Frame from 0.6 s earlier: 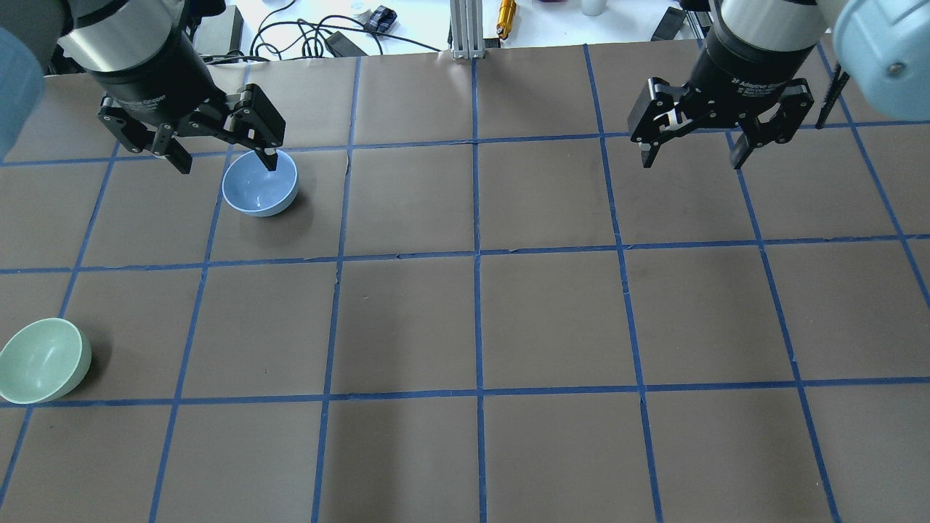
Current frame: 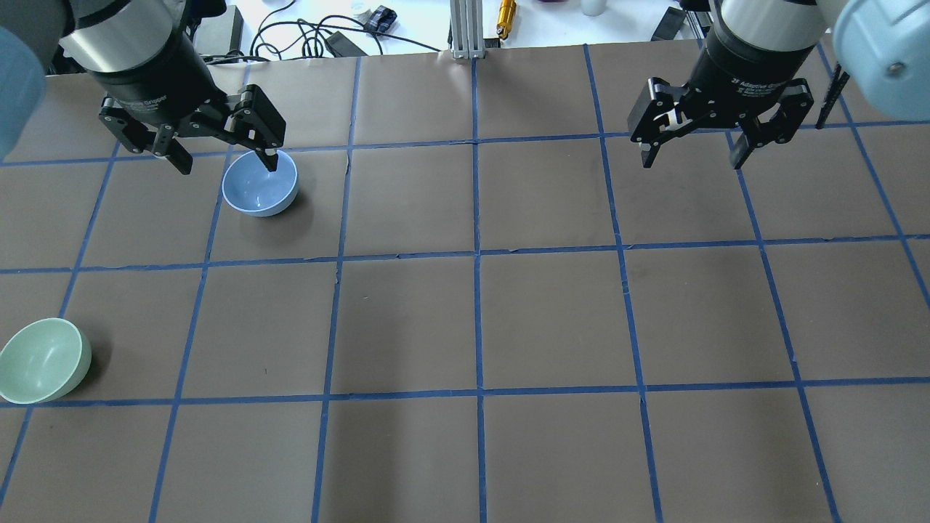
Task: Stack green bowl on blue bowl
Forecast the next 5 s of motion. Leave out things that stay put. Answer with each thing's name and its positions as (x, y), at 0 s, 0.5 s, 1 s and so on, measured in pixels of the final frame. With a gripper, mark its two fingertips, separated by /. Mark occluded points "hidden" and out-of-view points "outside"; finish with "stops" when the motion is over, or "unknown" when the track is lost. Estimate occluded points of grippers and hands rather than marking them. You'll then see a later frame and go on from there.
robot's left gripper: (194, 169)/(272, 166) (194, 169)/(272, 166) (193, 171)/(270, 168) (154, 167)/(227, 168) (99, 198)/(166, 195) (19, 249)/(79, 247) outside/(16, 317) outside/(8, 354) outside/(26, 358) (10, 358)/(22, 359) (11, 355)/(13, 355)

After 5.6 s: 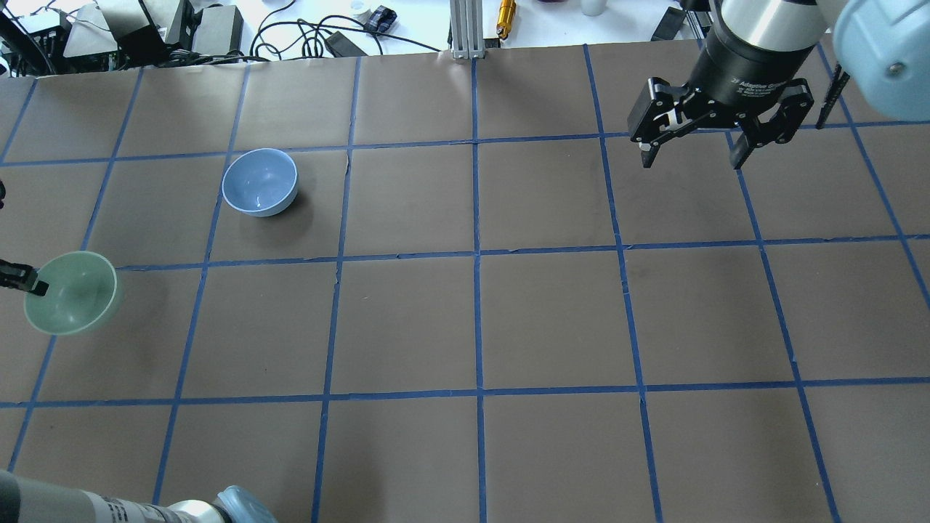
green bowl: (71, 292) (138, 195) (193, 160) (226, 160) (242, 167) (254, 177) stops
robot's left gripper: (41, 289)/(43, 290) (100, 183)/(102, 183) (172, 160)/(174, 160) (201, 165)/(203, 165) (213, 176)/(215, 176) (205, 173)/(226, 170) (209, 146)/(261, 142) (223, 152)/(285, 145) (209, 150)/(281, 146) (203, 163)/(276, 156) (201, 165)/(274, 158)

